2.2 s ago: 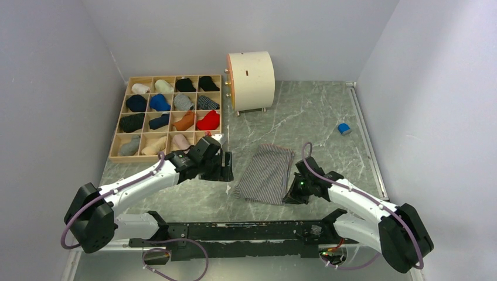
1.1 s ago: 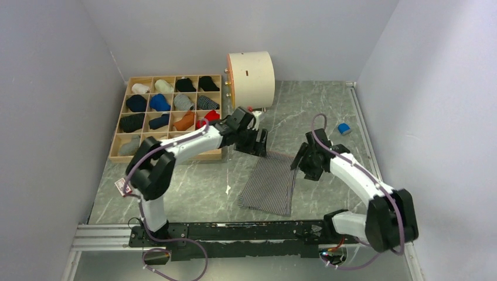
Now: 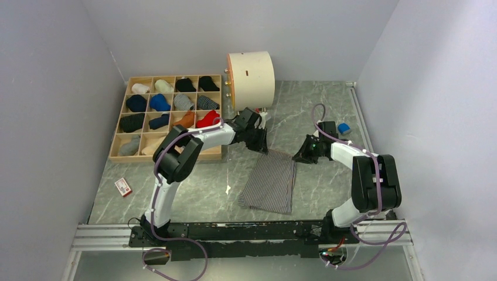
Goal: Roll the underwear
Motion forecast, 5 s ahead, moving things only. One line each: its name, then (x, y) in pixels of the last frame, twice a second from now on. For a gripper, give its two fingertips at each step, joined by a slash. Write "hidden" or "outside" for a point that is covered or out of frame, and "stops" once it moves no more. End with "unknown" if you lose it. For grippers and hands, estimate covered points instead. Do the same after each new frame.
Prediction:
grey striped underwear: (271, 182) (272, 174) (273, 167) stops
robot's left gripper: (266, 153)/(268, 153) (264, 142)/(265, 142) (259, 138)/(268, 141) (255, 140)/(264, 142) (257, 177)/(261, 179) (252, 181)/(259, 183) (255, 180)/(260, 182) (254, 187)/(258, 188) (260, 175)/(269, 179) (266, 185)/(274, 190) (269, 188)/(278, 194)
robot's right gripper: (294, 159)/(295, 159) (294, 149)/(295, 150) (297, 137)/(306, 141) (284, 143)/(285, 144) (270, 138)/(271, 139) (268, 138)/(268, 138) (266, 135)/(266, 135) (266, 142)/(266, 142) (284, 126)/(294, 132) (290, 141)/(300, 148) (289, 141)/(294, 144)

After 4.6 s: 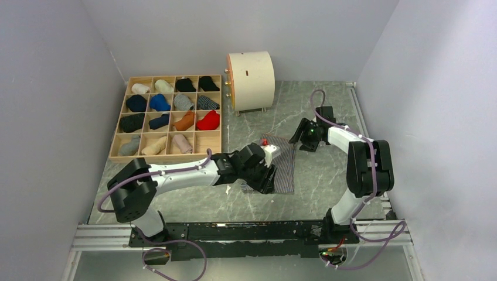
grey striped underwear: (273, 165) (273, 165) (273, 165) (273, 165) (273, 164) (273, 165) (273, 168) (273, 171) (273, 172) stops
robot's left gripper: (266, 186)/(274, 191) (269, 188)/(278, 195) (284, 186)/(296, 195) (287, 183)/(297, 192) (288, 183)/(297, 192) (291, 188)/(294, 191) (292, 191)/(292, 192) (288, 202)/(289, 202) (281, 194)/(281, 194) (278, 192)/(278, 192) (285, 200)/(285, 200)
robot's right gripper: (290, 142)/(300, 148) (290, 141)/(294, 144) (292, 143)/(293, 143) (294, 143)/(295, 144) (295, 143)/(296, 144) (295, 144)/(296, 144) (295, 145)/(296, 146) (299, 146)/(300, 147) (292, 144)/(293, 145) (296, 147)/(297, 147) (303, 157)/(304, 158)

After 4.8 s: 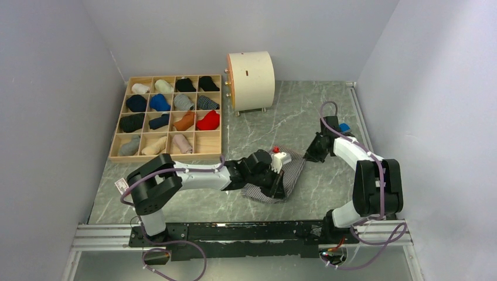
robot's left gripper: (286, 198)/(286, 198) (281, 199)/(281, 199) (272, 191)/(272, 191) (261, 188)/(261, 188) (251, 187)/(251, 187) (248, 190)/(248, 190) (246, 183)/(251, 185) (253, 175)/(257, 177) (248, 191)/(250, 192) (248, 187)/(254, 190) (252, 189)/(258, 191)
robot's right gripper: (304, 157)/(306, 158) (303, 156)/(304, 157) (296, 147)/(297, 147) (285, 144)/(286, 144) (276, 143)/(278, 143) (272, 142)/(278, 144) (270, 133)/(281, 136) (272, 141)/(275, 142) (276, 145)/(278, 145) (277, 139)/(282, 140) (273, 149)/(276, 149)

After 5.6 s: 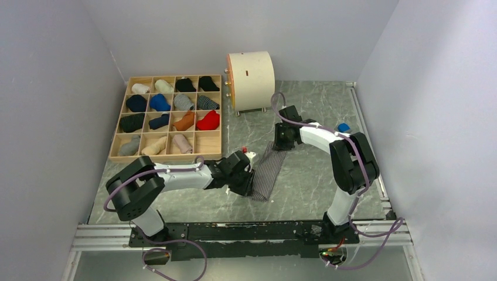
robot's left gripper: (247, 192)/(252, 194) (254, 181)/(260, 184) (253, 186)/(258, 187) (250, 181)/(260, 185) (223, 170)/(241, 173) (204, 171)/(224, 170) (192, 171)/(212, 167) (186, 171)/(207, 166) (193, 173)/(212, 169) (210, 184)/(226, 182) (225, 192)/(240, 193)
robot's right gripper: (274, 149)/(278, 149) (269, 137)/(274, 138) (268, 142)/(270, 143) (268, 129)/(280, 131) (270, 180)/(286, 187) (259, 194)/(271, 199) (238, 194)/(252, 196) (216, 186)/(230, 186) (233, 161)/(248, 157) (246, 150)/(260, 146) (263, 157)/(278, 152)

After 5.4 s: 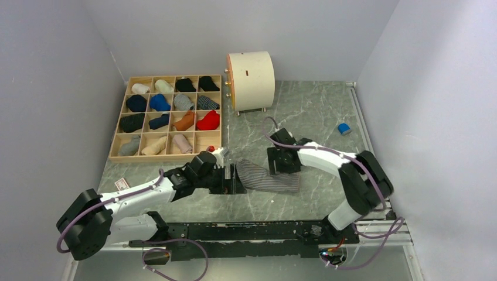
robot's left gripper: (230, 191)/(246, 190) (237, 191)/(252, 187) (242, 183)/(257, 175) (249, 166)/(253, 163) (250, 149)/(254, 149) (234, 153)/(249, 154) (222, 172)/(238, 173) (221, 194)/(235, 192) (223, 194)/(237, 192) (229, 201)/(242, 200) (238, 202)/(248, 200)
robot's right gripper: (273, 174)/(289, 173) (281, 175)/(299, 177) (278, 182)/(296, 185) (275, 176)/(292, 181) (274, 178)/(291, 183) (276, 183)/(282, 186) (268, 196)/(271, 199) (255, 197)/(265, 204) (256, 202)/(262, 207) (259, 206)/(260, 206) (259, 205)/(260, 206)

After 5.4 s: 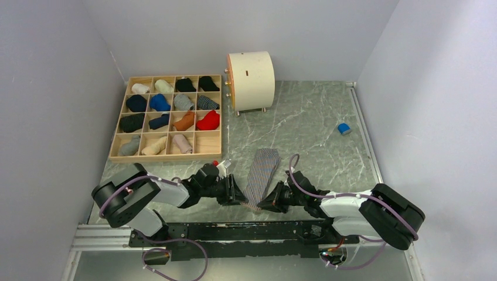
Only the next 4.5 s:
grey striped underwear: (262, 176) (260, 176) (259, 176) (258, 176) (257, 176) (255, 176) (254, 176) stops
robot's left gripper: (242, 203)/(248, 201) (246, 202)/(246, 202) (233, 198)/(234, 197) (229, 203)/(229, 203) (229, 205)/(230, 205) (229, 205)/(230, 205) (229, 205)/(230, 205) (229, 205)/(230, 205) (228, 204)/(229, 204) (219, 200)/(229, 199)
robot's right gripper: (259, 205)/(260, 206) (257, 200)/(262, 203) (249, 189)/(258, 184) (240, 210)/(240, 199) (243, 225)/(239, 210) (246, 218)/(241, 206) (240, 214)/(236, 206) (236, 211)/(232, 202) (234, 207)/(233, 207) (233, 207)/(233, 206)

